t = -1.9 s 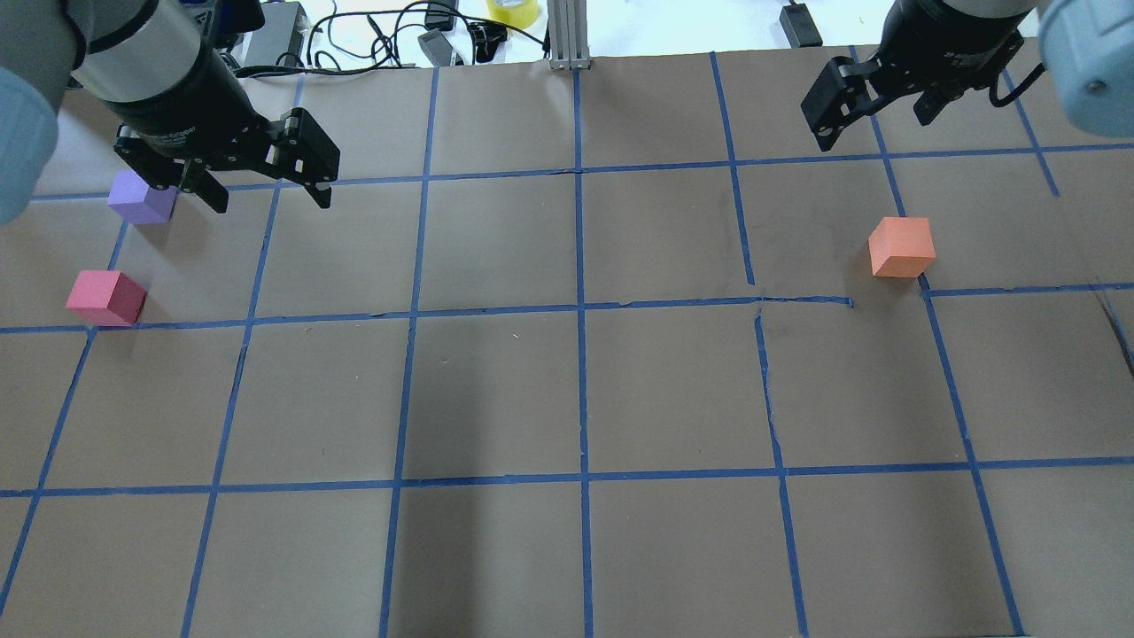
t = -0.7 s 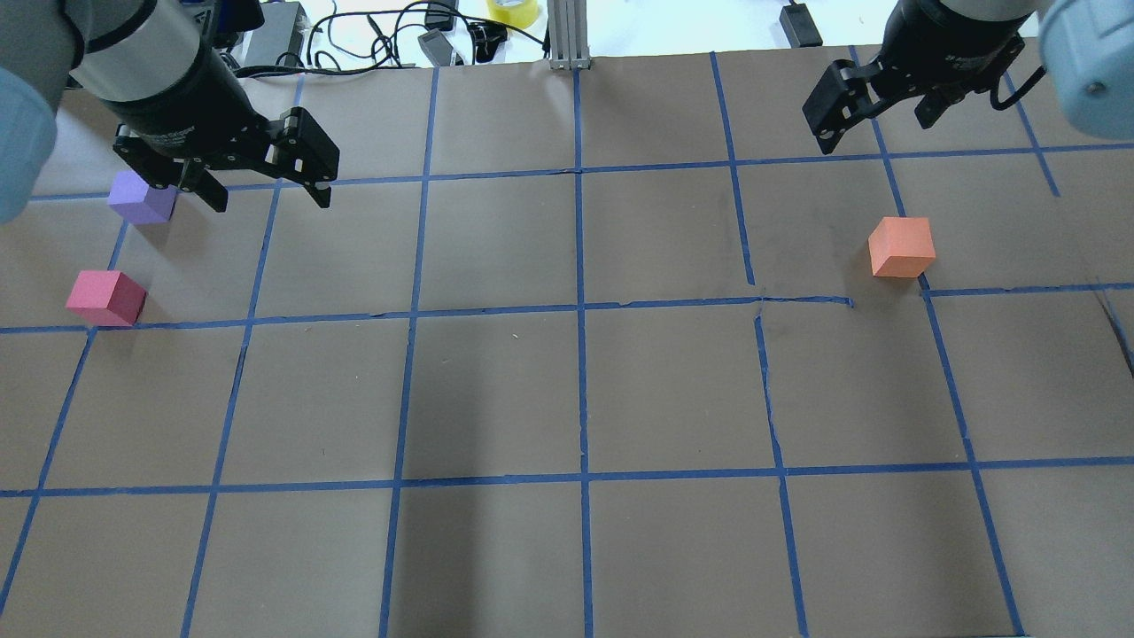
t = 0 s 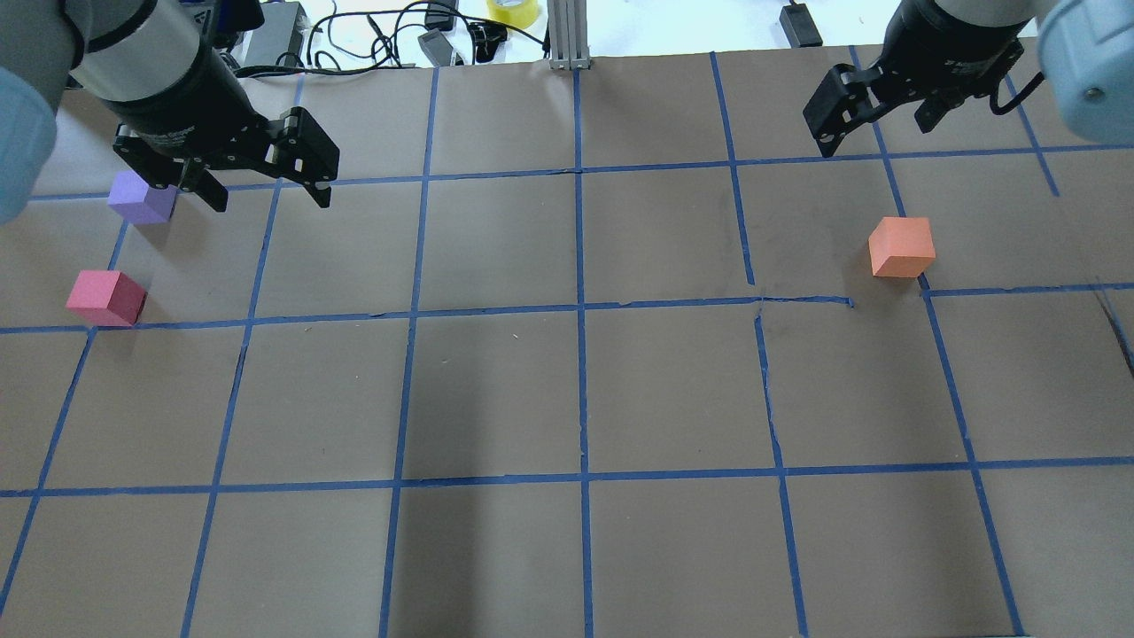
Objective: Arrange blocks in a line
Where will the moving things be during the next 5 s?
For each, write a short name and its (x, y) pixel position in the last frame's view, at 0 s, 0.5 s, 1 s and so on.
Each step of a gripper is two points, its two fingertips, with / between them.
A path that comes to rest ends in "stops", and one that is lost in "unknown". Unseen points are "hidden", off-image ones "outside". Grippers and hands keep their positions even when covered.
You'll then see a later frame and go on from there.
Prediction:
orange block: (902, 246) (902, 246) (902, 246) (902, 246) (902, 246) (902, 246) (902, 246) (902, 246) (902, 246) (902, 244) (878, 221)
robot's right gripper: (826, 147)/(917, 125) (819, 123)/(914, 109) (826, 112)/(926, 101) (843, 115)/(938, 108) (889, 123)/(976, 125) (908, 151)/(985, 152) (894, 188)/(963, 192) (880, 219)/(947, 222) (875, 234)/(940, 236) (878, 239)/(936, 239) (884, 222)/(921, 221)

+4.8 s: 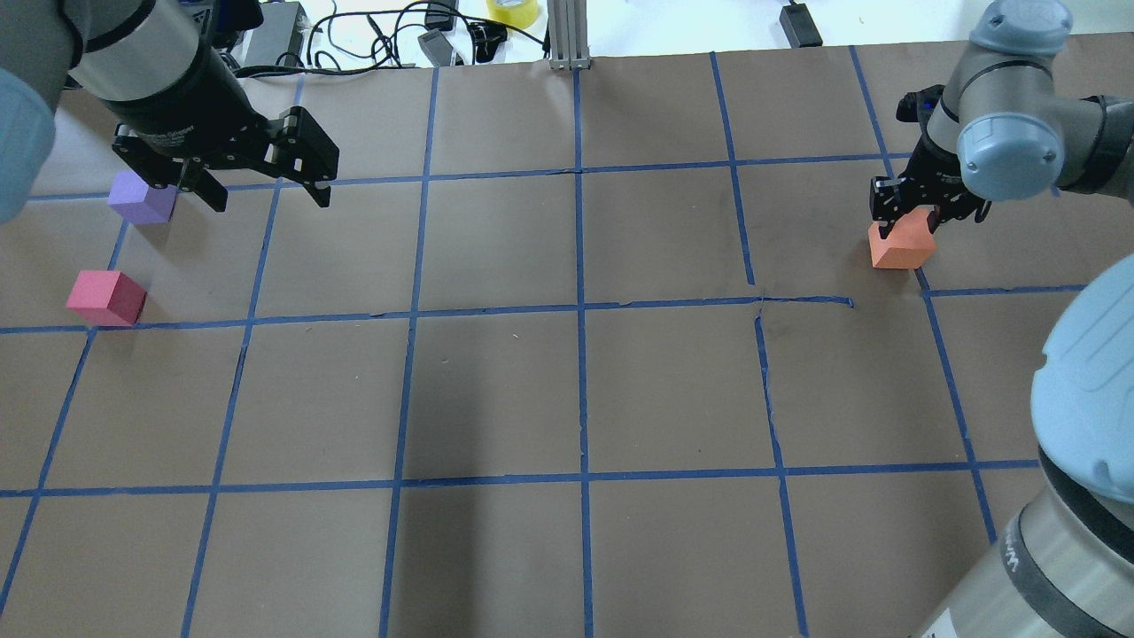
orange block: (902, 239) (828, 183) (733, 156) (642, 166) (575, 193) (561, 210) (556, 225) (555, 236) stops
robot's right gripper: (887, 232)/(926, 232) (831, 178)/(867, 174) (721, 151)/(756, 144) (625, 164)/(659, 159) (559, 189)/(593, 186) (535, 207)/(568, 206) (540, 223)/(572, 221) (541, 232)/(573, 229) (541, 235)/(575, 233) (532, 236)/(585, 232) (538, 208)/(599, 202)

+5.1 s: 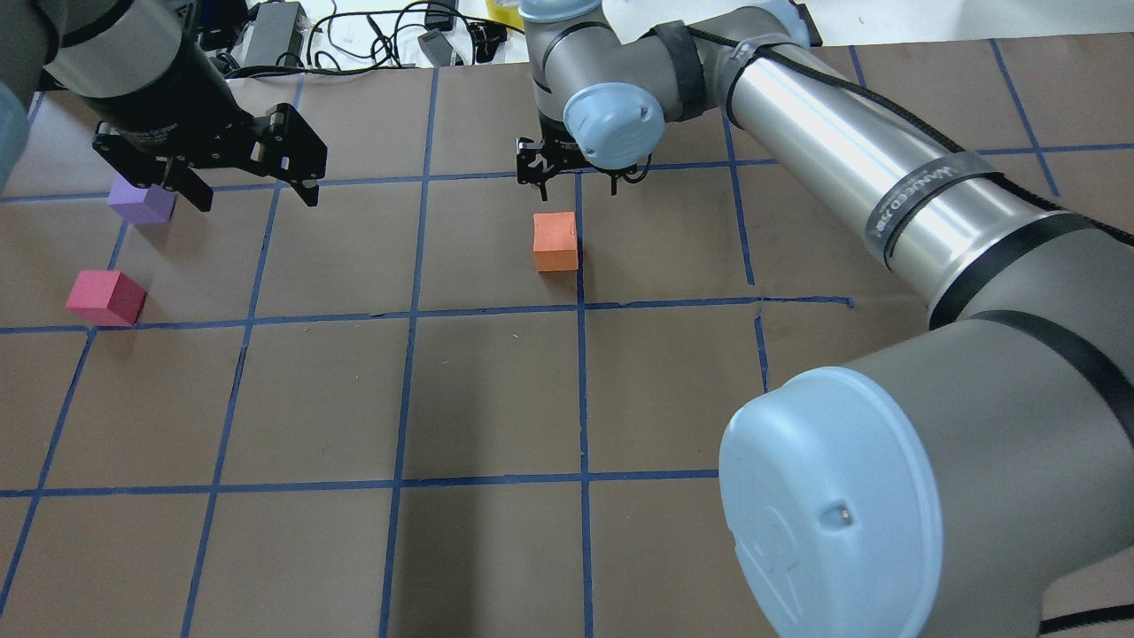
orange block: (555, 241) (555, 241) (555, 241) (555, 241) (555, 241) (555, 241) (555, 241) (551, 239) (467, 199) (367, 167) (204, 184)
robot's left gripper: (216, 204)/(313, 198) (255, 214)/(342, 200) (393, 193)/(463, 176) (499, 199)/(562, 184) (519, 216)/(579, 208) (522, 234)/(580, 226) (527, 236)/(581, 228) (539, 237)/(570, 232) (503, 202)/(533, 198) (350, 160)/(381, 155) (173, 183)/(204, 180)
robot's right gripper: (552, 195)/(615, 190) (686, 149)/(761, 140) (762, 191)/(851, 179) (773, 202)/(865, 190) (793, 203)/(888, 188) (796, 204)/(890, 187) stops

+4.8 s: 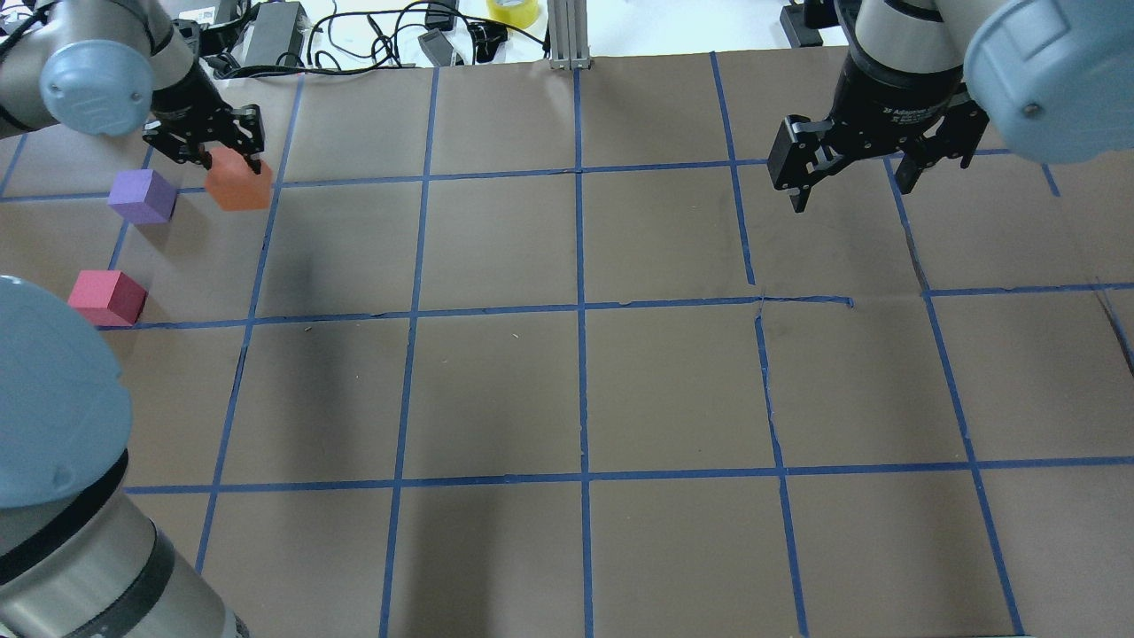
orange block: (239, 177) (129, 198) (118, 212) (120, 226) (121, 236) (121, 241) stops
robot's left gripper: (223, 173)/(255, 169) (105, 193)/(137, 190) (89, 207)/(119, 203) (102, 220)/(131, 216) (106, 233)/(134, 229) (107, 239)/(135, 236) (108, 239)/(136, 236) (111, 237)/(139, 234) (115, 241)/(143, 238) (101, 245)/(155, 240) (89, 236)/(145, 232)

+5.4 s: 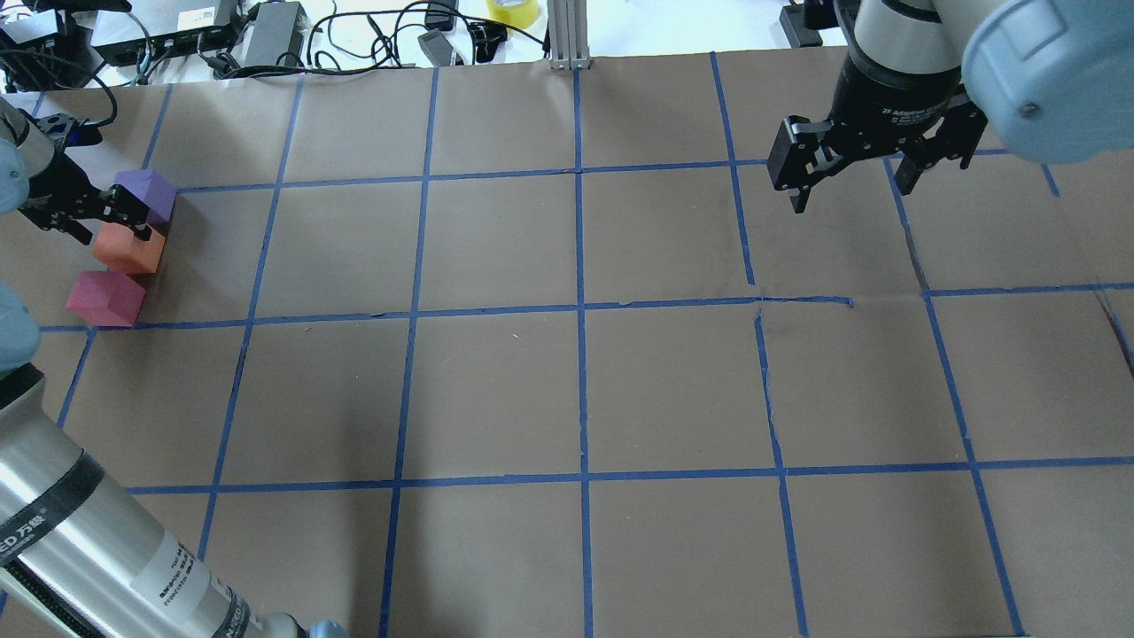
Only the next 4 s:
robot's left gripper: (90, 239)/(145, 235) (90, 245)/(145, 240) (90, 246)/(145, 241) (82, 231)/(139, 227) (46, 188)/(111, 184) (31, 142)/(111, 142) (129, 149)/(216, 144) (279, 154)/(364, 147) (299, 169)/(386, 164)

